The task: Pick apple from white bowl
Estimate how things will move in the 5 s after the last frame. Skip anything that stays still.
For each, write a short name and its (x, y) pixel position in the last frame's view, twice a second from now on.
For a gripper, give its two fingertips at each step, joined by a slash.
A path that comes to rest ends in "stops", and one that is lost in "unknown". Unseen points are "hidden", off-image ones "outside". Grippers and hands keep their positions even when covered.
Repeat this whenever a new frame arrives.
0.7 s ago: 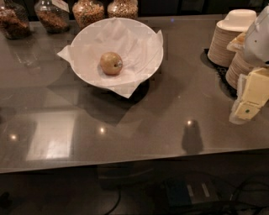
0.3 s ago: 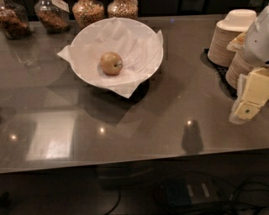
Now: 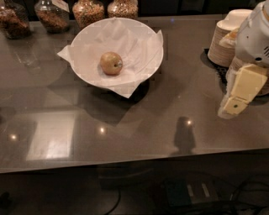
robot gripper with cream fingers: (225, 115)/(221, 43) (187, 98)/(193, 29) (153, 79)/(167, 17) (130, 66)/(150, 10) (129, 66)/(149, 10) (117, 70)/(136, 12) (107, 64)/(121, 21) (101, 58)/(109, 32) (99, 64)/(109, 37) (99, 70)/(110, 42) (102, 73)/(110, 47)

